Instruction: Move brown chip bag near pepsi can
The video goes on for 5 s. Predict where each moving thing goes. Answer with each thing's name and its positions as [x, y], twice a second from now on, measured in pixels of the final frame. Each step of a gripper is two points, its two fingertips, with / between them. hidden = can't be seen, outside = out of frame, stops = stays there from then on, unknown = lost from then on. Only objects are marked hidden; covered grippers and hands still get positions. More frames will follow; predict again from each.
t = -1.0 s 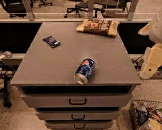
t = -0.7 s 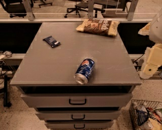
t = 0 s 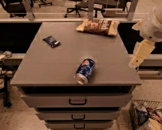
robot gripper: [132, 66]/[133, 27] [123, 55]/[127, 20] [120, 49]/[125, 17] [113, 47]/[123, 17] [106, 42]/[119, 17] [102, 37]/[116, 17] [99, 35]/[114, 19] [100, 33]/[111, 21] [101, 31]/[107, 24] [104, 26]/[106, 24] [105, 21]/[107, 19]

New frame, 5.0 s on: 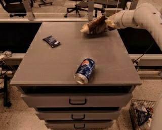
brown chip bag: [100, 25] [98, 27] [97, 28] [96, 31] [98, 36] [99, 40] [99, 44] [99, 47] [99, 49] [101, 51] [101, 51]
robot gripper: [105, 21]/[107, 19] [104, 23]/[105, 21] [102, 24]/[103, 22] [101, 27]/[103, 24] [103, 31]/[104, 28] [104, 35]/[106, 33] [105, 40]/[107, 37] [106, 44]/[108, 42] [107, 48]/[108, 44] [104, 59]/[119, 34] [104, 63]/[122, 31]

